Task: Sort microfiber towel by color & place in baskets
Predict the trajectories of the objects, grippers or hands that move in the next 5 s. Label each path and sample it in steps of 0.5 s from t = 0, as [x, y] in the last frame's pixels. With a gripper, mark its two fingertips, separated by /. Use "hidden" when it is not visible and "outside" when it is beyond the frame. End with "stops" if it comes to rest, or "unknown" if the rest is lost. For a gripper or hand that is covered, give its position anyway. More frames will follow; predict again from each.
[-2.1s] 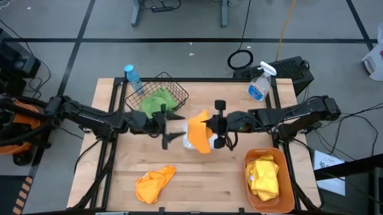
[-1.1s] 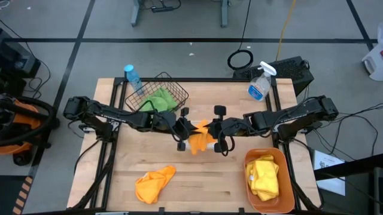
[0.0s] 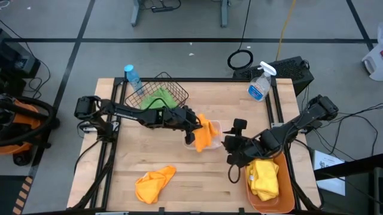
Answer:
robot's left gripper: [202, 126]/[202, 127] [198, 120]/[199, 122] [198, 124]/[202, 131] [194, 124]/[197, 134] [195, 132]/[196, 136] stops
robot's right gripper: [221, 141]/[223, 133] [212, 140]/[214, 134] [205, 133]/[205, 132] [204, 134]/[204, 134] [204, 134]/[204, 134] [197, 131]/[197, 131] [199, 135]/[199, 134] [199, 136]/[199, 136] [198, 137]/[198, 137] [202, 138]/[202, 137] [201, 139]/[201, 139]

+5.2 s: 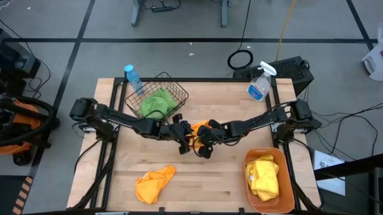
orange microfiber towel with tag: [153, 185] [153, 185] [153, 185] [153, 185] [156, 183] [163, 176] [172, 166] [178, 159] [185, 151] [191, 142] [197, 135]
robot's left gripper: [194, 131]/[195, 136] [179, 144]/[179, 149] [162, 159]/[163, 164] [152, 171]/[152, 183] [151, 170]/[152, 184] [161, 174]/[161, 175] [172, 160]/[172, 160] [177, 147]/[177, 148] [186, 155]/[186, 156] [187, 137]/[188, 141] [180, 129]/[181, 142]
robot's right gripper: [199, 140]/[199, 140] [200, 140]/[200, 140] [199, 140]/[199, 140] [195, 141]/[195, 140] [198, 154]/[198, 154] [198, 160]/[198, 159] [186, 164]/[186, 161] [190, 163]/[196, 147] [181, 159]/[186, 141] [190, 146]/[190, 145] [203, 138]/[203, 137]

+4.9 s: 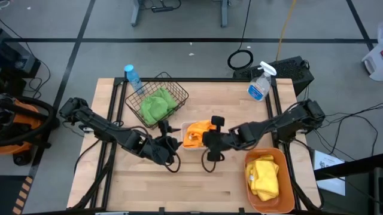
robot's left gripper: [181, 129]/[182, 142] [178, 130]/[180, 140] [176, 137]/[177, 145] [175, 141]/[176, 146] [174, 142]/[174, 147] [174, 142]/[175, 147] [174, 142]/[175, 147] [174, 142]/[175, 148] [174, 142]/[175, 148] [174, 145]/[174, 151] [173, 146]/[174, 152]
robot's right gripper: [203, 138]/[203, 137] [201, 136]/[201, 135] [201, 137]/[201, 135] [200, 138]/[201, 131] [206, 138]/[207, 127] [207, 139]/[208, 127] [206, 139]/[206, 134] [200, 135]/[200, 134] [201, 134]/[201, 134] [199, 133]/[199, 133] [202, 135]/[202, 135]

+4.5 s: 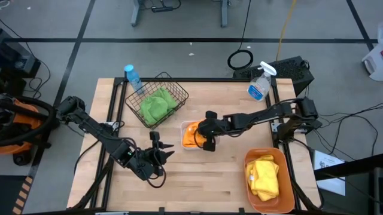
robot's left gripper: [174, 145]/[174, 151] [173, 146]/[174, 152] [174, 146]/[174, 152] [173, 148]/[173, 154] [173, 148]/[173, 154] [174, 149]/[174, 155] [174, 149]/[174, 155] [179, 142]/[179, 147] [181, 128]/[181, 129] [180, 130]/[180, 130] [166, 132]/[166, 132]
robot's right gripper: [199, 133]/[199, 133] [202, 135]/[202, 135] [195, 136]/[195, 136] [196, 138]/[196, 138] [200, 132]/[200, 131] [202, 131]/[202, 131] [201, 133]/[201, 133] [206, 130]/[206, 130] [230, 128]/[230, 128] [233, 133]/[233, 133] [233, 137]/[233, 137]

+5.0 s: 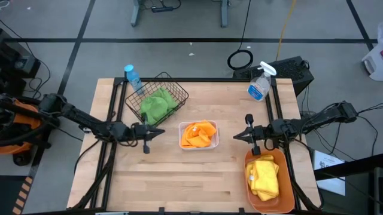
robot's left gripper: [166, 132]/[166, 132] [158, 134]/[158, 134] [155, 134]/[155, 134] [151, 133]/[151, 133] [148, 131]/[148, 132] [148, 131]/[148, 132] [148, 132]/[148, 132] [149, 129]/[149, 129] stops
robot's right gripper: [233, 137]/[233, 137] [233, 138]/[233, 138] [233, 139]/[233, 139] [234, 138]/[234, 138] [237, 137]/[237, 137] [240, 133]/[240, 133] [241, 137]/[241, 137] [241, 136]/[241, 136] stops

